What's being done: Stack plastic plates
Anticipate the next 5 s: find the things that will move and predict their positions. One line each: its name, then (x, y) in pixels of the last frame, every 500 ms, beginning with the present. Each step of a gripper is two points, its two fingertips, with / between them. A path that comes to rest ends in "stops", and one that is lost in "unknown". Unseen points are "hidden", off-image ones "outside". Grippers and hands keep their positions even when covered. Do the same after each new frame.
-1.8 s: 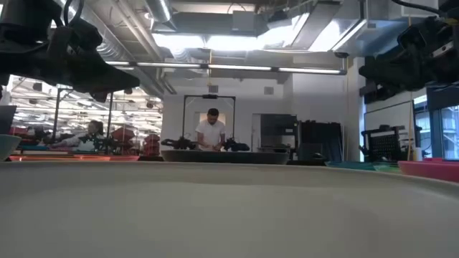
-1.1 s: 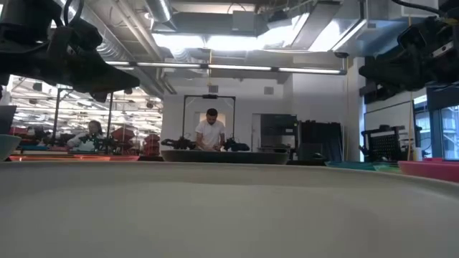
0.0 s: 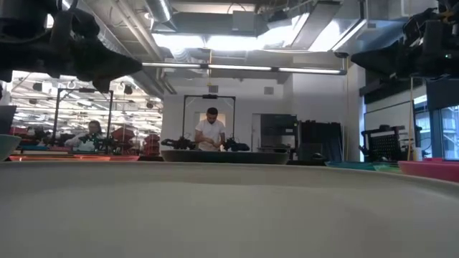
robot's left gripper: (142, 64)/(142, 64) (144, 46)/(144, 45) (144, 42)/(143, 42) (144, 40)/(143, 39) (144, 37)/(143, 37) (146, 44)/(143, 37) (150, 29)/(146, 19) (151, 34)/(147, 24) (154, 46)/(152, 37) (167, 58)/(165, 50) (161, 56)/(155, 48)
robot's right gripper: (348, 51)/(348, 51) (326, 56)/(326, 56) (293, 35)/(293, 35) (282, 28)/(282, 29) (279, 41)/(279, 41) (281, 29)/(276, 41) (267, 39)/(262, 53) (253, 50)/(249, 66) (272, 97)/(265, 106) (269, 112)/(264, 112) (260, 100)/(256, 102)

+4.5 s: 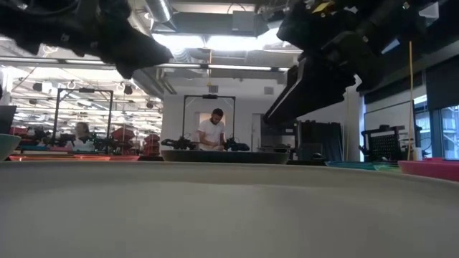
white plastic plate: (229, 211) (229, 211) (229, 211) (229, 211) (229, 211) (229, 211) (229, 211) (229, 211) (229, 211) (238, 211) (260, 211)
teal green plastic plate: (8, 146) (8, 146) (8, 146) (8, 146) (8, 146) (8, 146) (8, 146) (8, 146) (8, 146) (17, 146) (40, 145)
pink plastic plate: (432, 171) (432, 171) (432, 171) (432, 171) (432, 171) (432, 171) (432, 171) (432, 171) (432, 171) (438, 170) (453, 168)
robot's left gripper: (169, 59)/(167, 51) (158, 55)/(152, 46) (80, 68)/(70, 57) (70, 69)/(57, 57) (103, 46)/(94, 36) (103, 71)/(94, 65) (116, 59)/(113, 54) (125, 39)/(128, 35) (129, 42)/(134, 37) (131, 46)/(135, 40) (131, 46)/(135, 41)
robot's right gripper: (268, 112)/(264, 112) (260, 100)/(256, 102) (255, 95)/(251, 98) (246, 82)/(244, 87) (235, 61)/(234, 69) (204, 54)/(206, 62) (115, 56)/(128, 68) (47, 65)/(74, 83) outside/(34, 134) (7, 130)/(33, 142) (39, 139)/(40, 139)

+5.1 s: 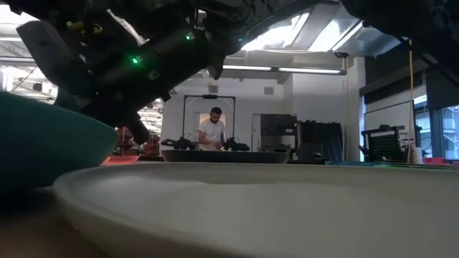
teal green plastic plate: (44, 145) (47, 159) (56, 136) (72, 116) (100, 102) (183, 100) (278, 102) (283, 96) (287, 90) (285, 88) (271, 133)
robot's left gripper: (131, 46)/(135, 41) (131, 46)/(135, 41) (128, 38)/(130, 32) (124, 23)/(124, 14) (123, 23)/(124, 15) (123, 24)/(124, 15) (123, 24)/(124, 16) (123, 25)/(124, 16) (127, 32)/(129, 25) (131, 36)/(134, 30) (131, 36)/(134, 30)
robot's right gripper: (42, 139)/(42, 139) (41, 130)/(41, 130) (51, 91)/(51, 91) (81, 37)/(81, 37) (123, 21)/(123, 21) outside (226, 12)/(226, 12) (264, 82)/(264, 82) (277, 147)/(277, 147) (283, 154)/(282, 153) (291, 140)/(286, 139)

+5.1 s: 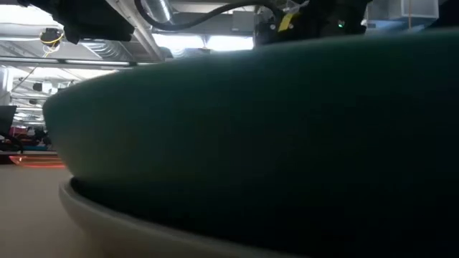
teal green plastic plate: (269, 143) (290, 158) stops
robot's left gripper: (131, 37)/(134, 30) (134, 40)/(137, 35) (140, 49)/(143, 45) (140, 50)/(143, 46) stops
robot's right gripper: (295, 136)/(289, 135) (281, 98)/(281, 94) (268, 130)/(273, 129) (261, 142)/(267, 142) (260, 155)/(265, 154) (255, 149)/(255, 149) (246, 140)/(246, 140) (248, 105)/(248, 105) (262, 72)/(262, 72) (279, 55)/(279, 55) (278, 105)/(278, 105)

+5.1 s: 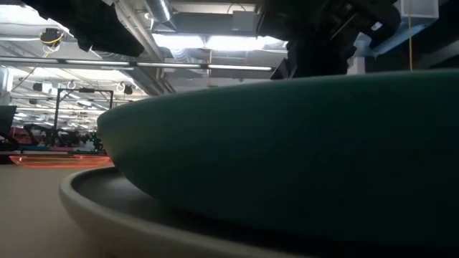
white plastic plate: (265, 211) (265, 211) (265, 211) (265, 211) (265, 211) (265, 211) (265, 211) (234, 213) (226, 214) stops
teal green plastic plate: (290, 154) (290, 154) (290, 154) (290, 154) (290, 154) (290, 154) (290, 154) (256, 152) (242, 151) stops
robot's right gripper: (276, 111)/(276, 111) (261, 111)/(261, 111) (275, 123)/(269, 125) (349, 70)/(338, 78) (449, 135)/(436, 141) outside/(450, 147) outside outside outside (447, 104)/(447, 104) (339, 16)/(339, 16)

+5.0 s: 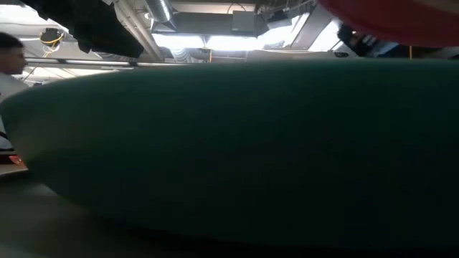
pink plastic plate: (402, 17) (334, 30) (247, 54) hidden hidden hidden hidden hidden hidden hidden hidden
robot's left gripper: (140, 54)/(143, 50) (140, 54)/(143, 50) (140, 54)/(143, 50) (140, 54)/(143, 50) (157, 71)/(159, 69) (191, 99)/(191, 98) (194, 132)/(194, 133) (206, 158)/(206, 161) (206, 161)/(206, 161) (206, 139)/(206, 139) (207, 78)/(206, 78)
robot's right gripper: (339, 16)/(339, 16) (273, 44)/(273, 44) (262, 95)/(262, 95) (264, 97)/(260, 106) (259, 90)/(256, 93) (250, 82)/(249, 85) (250, 82)/(249, 85) (253, 87)/(251, 89) (254, 91)/(253, 92) (281, 95)/(279, 95) (322, 124)/(322, 121)

